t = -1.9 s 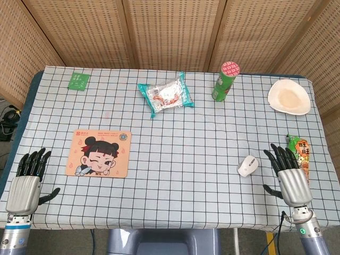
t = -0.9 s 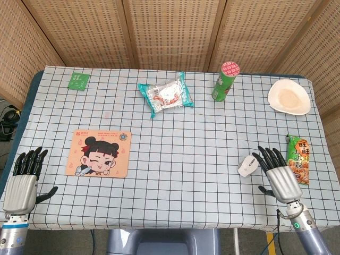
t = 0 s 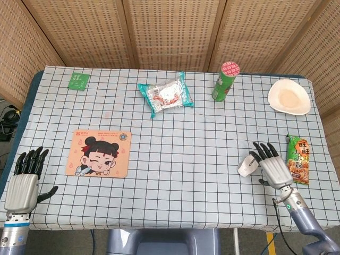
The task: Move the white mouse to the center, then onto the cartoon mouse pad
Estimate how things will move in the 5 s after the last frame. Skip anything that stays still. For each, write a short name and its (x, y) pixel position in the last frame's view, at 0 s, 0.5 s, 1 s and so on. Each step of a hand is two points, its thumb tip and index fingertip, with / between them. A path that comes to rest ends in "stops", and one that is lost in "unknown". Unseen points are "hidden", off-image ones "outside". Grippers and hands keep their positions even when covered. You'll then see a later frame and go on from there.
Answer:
white computer mouse: (248, 166) (248, 166) (248, 166) (248, 166) (244, 167) (237, 166) (220, 160) (189, 158) (171, 158) (161, 161) (160, 160)
left robot hand: (57, 186)/(48, 149) (58, 186)/(49, 149) (58, 186)/(48, 149) (57, 185)/(48, 149) (57, 184)/(47, 148) (56, 184)/(46, 148) (55, 183)/(44, 147) (52, 181)/(40, 145) (52, 181)/(39, 145) stops
right robot hand: (259, 180)/(249, 151) (257, 179)/(247, 153) (253, 176)/(245, 153) (250, 175)/(243, 154) (247, 174)/(241, 156) (240, 173)/(234, 155) (225, 167)/(216, 149) (194, 164)/(181, 146) (177, 163)/(162, 146) (166, 166)/(150, 150) (166, 165)/(150, 149)

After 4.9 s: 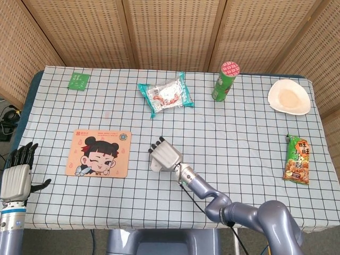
white computer mouse: (160, 160) (162, 157) (162, 157) (162, 157) (162, 157) (162, 157) (162, 157) (162, 157) (163, 157) (167, 157) (168, 157)
left robot hand: (50, 180)/(38, 143) (50, 179)/(37, 143) (53, 179)/(42, 143) (58, 176)/(51, 140) (75, 164)/(79, 130) (103, 156)/(117, 126) (128, 154)/(148, 127) (144, 154)/(163, 131) (156, 155)/(174, 136) (161, 158)/(181, 142) (163, 158)/(182, 143)
right robot hand: (165, 165)/(149, 150) (169, 162)/(154, 142) (214, 162)/(206, 137) (249, 166)/(247, 138) (263, 172)/(263, 145) (263, 172)/(264, 145) (267, 170)/(269, 142) (269, 169)/(273, 141) (271, 168)/(276, 140) stops

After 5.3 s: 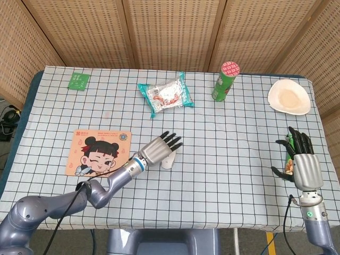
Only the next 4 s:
white computer mouse: (168, 157) (168, 157) (168, 156) (142, 152) (112, 155) (98, 159) stops
left robot hand: (163, 158)/(183, 143) (163, 159)/(181, 150) (163, 158)/(181, 150) (137, 155)/(155, 147) (106, 158)/(124, 150) (93, 161)/(110, 155) (91, 161)/(109, 155) (91, 161)/(107, 152) (88, 161)/(104, 145)

